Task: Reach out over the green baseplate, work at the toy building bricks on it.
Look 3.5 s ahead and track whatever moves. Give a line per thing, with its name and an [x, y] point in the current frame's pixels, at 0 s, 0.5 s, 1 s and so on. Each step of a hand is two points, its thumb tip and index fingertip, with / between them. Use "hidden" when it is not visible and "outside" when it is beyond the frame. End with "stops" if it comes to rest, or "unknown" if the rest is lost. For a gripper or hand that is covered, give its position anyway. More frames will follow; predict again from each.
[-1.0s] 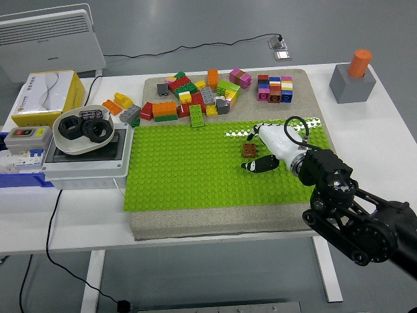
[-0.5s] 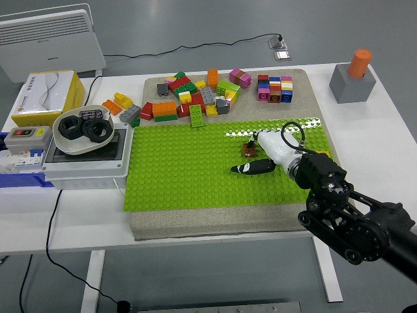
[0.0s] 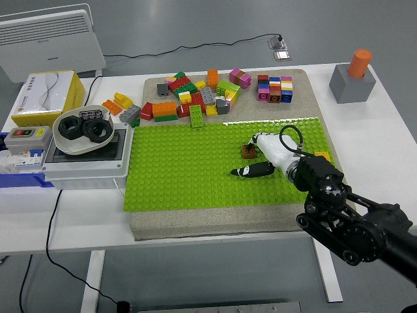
white and black robot hand: [231, 172]/[248, 149] [228, 169]/[244, 145] [248, 119]/[262, 98] [287, 127]/[295, 113] [320, 138]/[316, 118] [320, 146]/[318, 121] [311, 153]/[308, 129] [310, 152]/[307, 128]

